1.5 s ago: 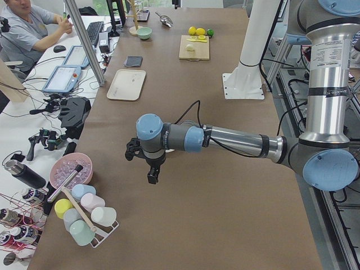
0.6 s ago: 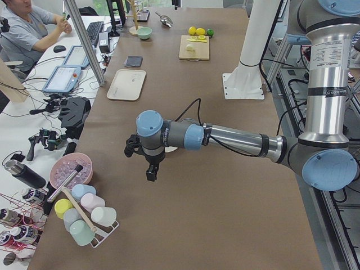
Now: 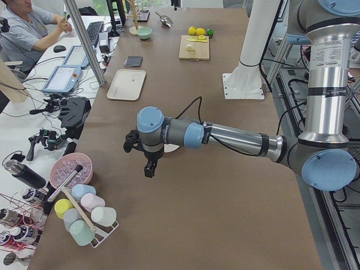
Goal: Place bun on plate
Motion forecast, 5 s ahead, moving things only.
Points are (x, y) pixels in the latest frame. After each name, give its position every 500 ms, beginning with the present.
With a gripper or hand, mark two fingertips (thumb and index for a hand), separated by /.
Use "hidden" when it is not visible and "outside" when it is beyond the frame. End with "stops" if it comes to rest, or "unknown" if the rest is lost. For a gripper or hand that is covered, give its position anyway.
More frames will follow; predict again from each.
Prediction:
round cream plate: (165, 138) (165, 138) (165, 138) (165, 138) (165, 138) (165, 138) (164, 138) (162, 136) (161, 123) (161, 107) (168, 92)
hand on the left: (66, 18)/(70, 24) (66, 18)/(71, 23) (67, 18)/(71, 22) (68, 18)/(72, 22) (68, 19)/(72, 23) (68, 20)/(71, 23) (66, 20)/(69, 22) (65, 20)/(68, 22) (65, 19)/(68, 22) (65, 19)/(68, 21) (59, 20)/(62, 23)
hand on the right: (62, 17)/(67, 20) (63, 17)/(68, 20) (64, 16)/(69, 20) (64, 17)/(69, 20) (65, 17)/(70, 21) (66, 18)/(71, 23) stops
robot's left gripper: (152, 175)/(159, 157) (152, 174)/(158, 156) (151, 167)/(157, 150) (157, 158)/(161, 142) (161, 155)/(163, 141) (161, 160)/(162, 147) (161, 157)/(162, 145) (162, 151)/(162, 148) (162, 143)/(162, 143) (164, 120)/(164, 120) (172, 96)/(172, 96)
robot's right gripper: (175, 10)/(172, 5) (175, 11)/(172, 7) (175, 14)/(172, 10) (175, 14)/(172, 10) (175, 15)/(172, 10) (175, 15)/(172, 10) (175, 14)/(172, 10) (175, 14)/(172, 10) (174, 14)/(171, 10) (173, 15)/(170, 11) (175, 24)/(174, 19)

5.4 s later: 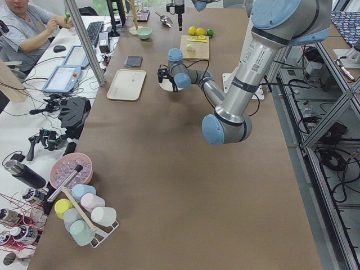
round cream plate: (173, 82) (175, 78) (176, 78) (177, 78) (178, 79) (178, 79) (180, 82) stops
hand on the left: (55, 20)/(57, 24) (67, 20)/(70, 23) (68, 21)/(71, 24) (67, 20)/(70, 24) (66, 20)/(70, 24) (65, 19)/(69, 24) (67, 19)/(72, 24) stops
robot's left gripper: (175, 92)/(175, 92) (177, 89)/(177, 89) (179, 89)/(179, 88) (180, 89)/(180, 89) (180, 89)/(180, 89) (180, 89)/(180, 89) (181, 91)/(181, 87) (181, 91)/(180, 81) (172, 107)/(173, 96) (166, 122)/(168, 111) (165, 123)/(168, 112)
robot's right gripper: (180, 31)/(180, 26) (186, 41)/(186, 36) (192, 48)/(192, 43) (192, 49)/(192, 44) (191, 49)/(191, 44) (190, 50)/(191, 45) (189, 51)/(190, 47) (186, 52)/(186, 49) (181, 63)/(181, 61) (178, 77)/(178, 74) (178, 82)/(178, 78)

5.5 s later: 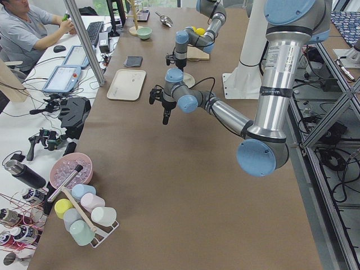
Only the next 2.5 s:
hand on the right: (65, 18)/(70, 21) (64, 17)/(69, 20) (63, 17)/(68, 20) (63, 17)/(67, 20) (58, 15)/(62, 17) (30, 4)/(27, 1)
robot's left gripper: (165, 124)/(168, 112) (162, 132)/(165, 120) (163, 161)/(168, 145) (171, 186)/(175, 168) (167, 187)/(172, 168) (165, 185)/(170, 167)
robot's right gripper: (179, 83)/(178, 78) (168, 67)/(168, 61) (163, 31)/(162, 25) (169, 17)/(167, 12) (172, 14)/(171, 9) (174, 13)/(173, 8)

